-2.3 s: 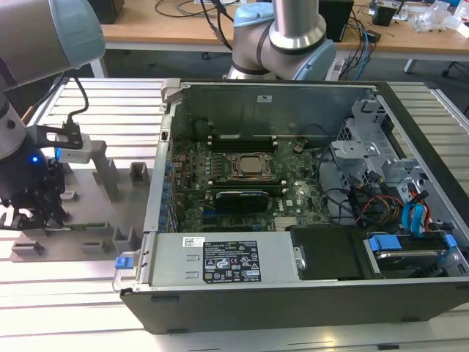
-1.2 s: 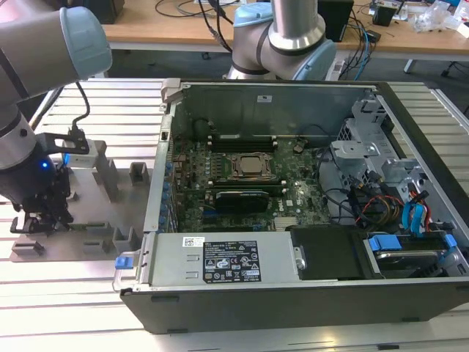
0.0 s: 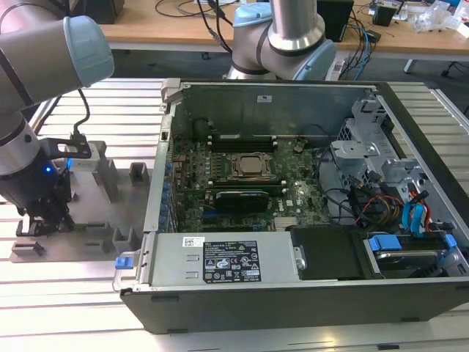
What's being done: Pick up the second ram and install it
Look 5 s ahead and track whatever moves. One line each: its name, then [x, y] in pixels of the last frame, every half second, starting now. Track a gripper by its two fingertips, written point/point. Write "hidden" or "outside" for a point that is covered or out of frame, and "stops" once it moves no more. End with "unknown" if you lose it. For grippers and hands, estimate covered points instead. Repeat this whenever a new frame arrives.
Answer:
green RAM stick: [67, 228] [67, 228] [65, 225] [59, 217] [54, 209] [48, 201] [42, 193] [35, 184] [27, 175] [18, 164] [7, 151]
gripper: [70, 227]/[69, 229] [70, 227]/[69, 229] [68, 225]/[68, 227] [62, 216]/[61, 218] [56, 208]/[55, 210] [51, 201]/[50, 202] [45, 192]/[44, 193] [38, 182]/[37, 184] [32, 174]/[31, 176] [26, 166]/[25, 167] [19, 155]/[18, 157]

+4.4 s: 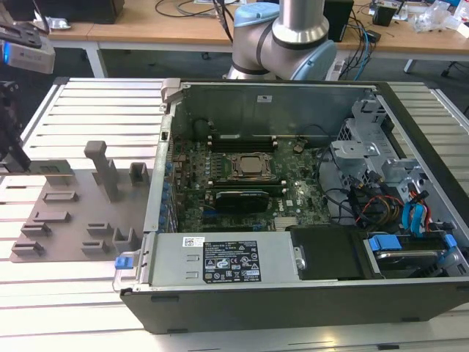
green RAM stick: [20, 167] [9, 153] [2, 144] [0, 139] [22, 139] [43, 139] [65, 139] [85, 138] [98, 138] [112, 137] [128, 136]
gripper: [28, 168]/[27, 169] [21, 158]/[20, 159] [8, 139]/[6, 141] [7, 137]/[5, 139] [27, 137]/[26, 139] [52, 137]/[51, 139] [73, 137]/[72, 139] [90, 136]/[89, 138] [108, 135]/[108, 137] [119, 135]/[119, 136] [135, 134]/[135, 135]

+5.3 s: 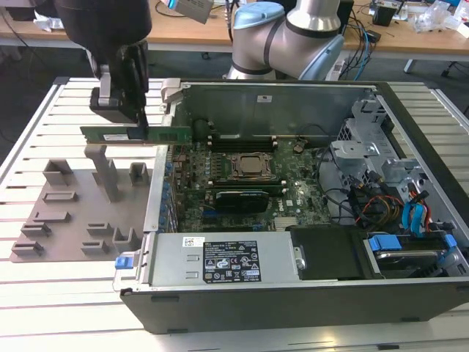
green RAM stick: [137, 136] [154, 134] [170, 133] [187, 133] [203, 133] [216, 134] [225, 135] [230, 138] [234, 144] [248, 146] [257, 147]
gripper: [144, 133]/[144, 135] [160, 132]/[160, 134] [174, 131]/[174, 133] [192, 128]/[192, 130] [204, 131]/[204, 133] [217, 132]/[217, 134] [229, 132]/[229, 134] [233, 135]/[233, 137] [237, 142]/[237, 143] [249, 145]/[249, 146] [262, 146]/[262, 147]

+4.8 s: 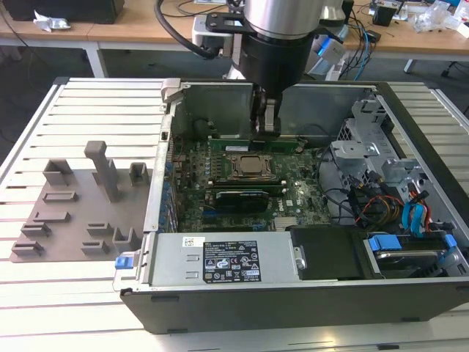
green RAM stick: [256, 147] [259, 147] [261, 148] [261, 148] [260, 152] [259, 155] [259, 158] [258, 161] [257, 164] stops
gripper: [256, 145]/[256, 147] [262, 146]/[262, 147] [262, 146]/[262, 147] [262, 146]/[262, 148] [261, 151]/[261, 153] [261, 153]/[261, 155] [261, 156]/[261, 157] [260, 159]/[260, 161] [259, 162]/[260, 164] [259, 165]/[259, 166] [259, 167]/[259, 168]

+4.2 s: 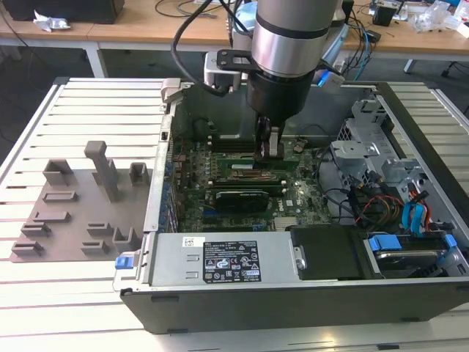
green RAM stick: [257, 165] [257, 166] [257, 168] [256, 169] [256, 170] [255, 169] [253, 166] [252, 166] [251, 168] [250, 171] [250, 174]
gripper: [259, 164]/[259, 165] [259, 165]/[259, 167] [259, 167]/[259, 169] [258, 170]/[258, 171] [257, 170]/[258, 172] [257, 168]/[257, 169] [255, 163]/[255, 165] [254, 163]/[254, 165] [254, 166]/[254, 167] [253, 169]/[253, 171] [252, 173]/[253, 175]

